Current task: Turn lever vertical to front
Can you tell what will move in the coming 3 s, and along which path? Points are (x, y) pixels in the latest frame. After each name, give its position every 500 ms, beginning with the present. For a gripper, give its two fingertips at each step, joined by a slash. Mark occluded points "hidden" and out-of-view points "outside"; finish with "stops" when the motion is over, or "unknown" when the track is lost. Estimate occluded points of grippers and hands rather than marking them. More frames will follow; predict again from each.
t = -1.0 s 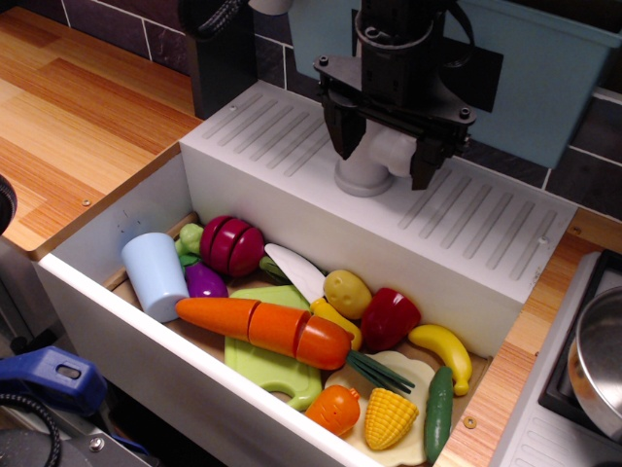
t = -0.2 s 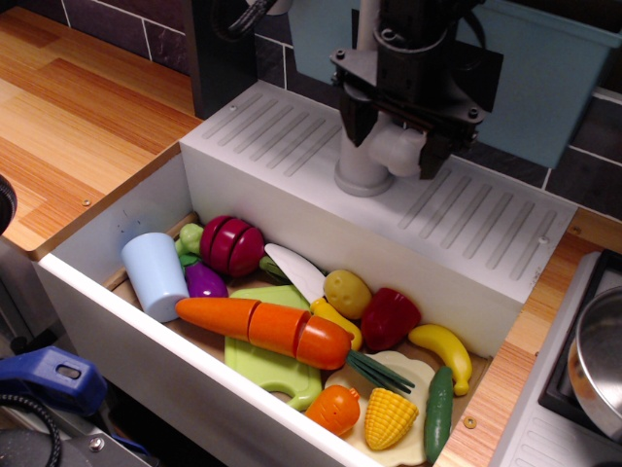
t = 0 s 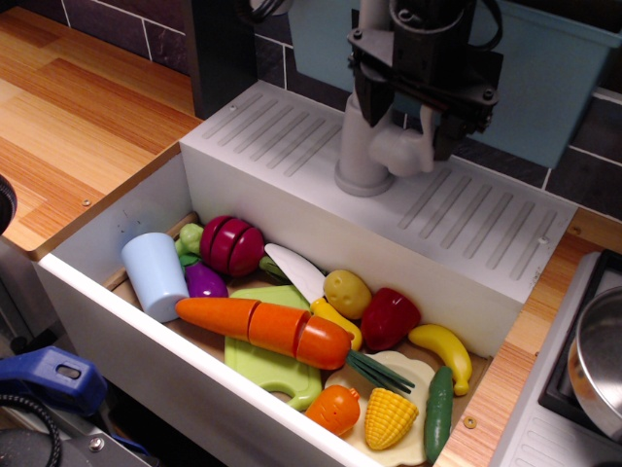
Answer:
grey faucet lever: (409, 144) (409, 144) (408, 146) (404, 151) (401, 158) hidden hidden
black robot gripper: (372, 126)/(440, 161) (394, 105)/(449, 134) (406, 126)/(434, 138) (394, 150)/(420, 157) (382, 206)/(404, 210) (375, 285)/(391, 287) (371, 298)/(387, 301)

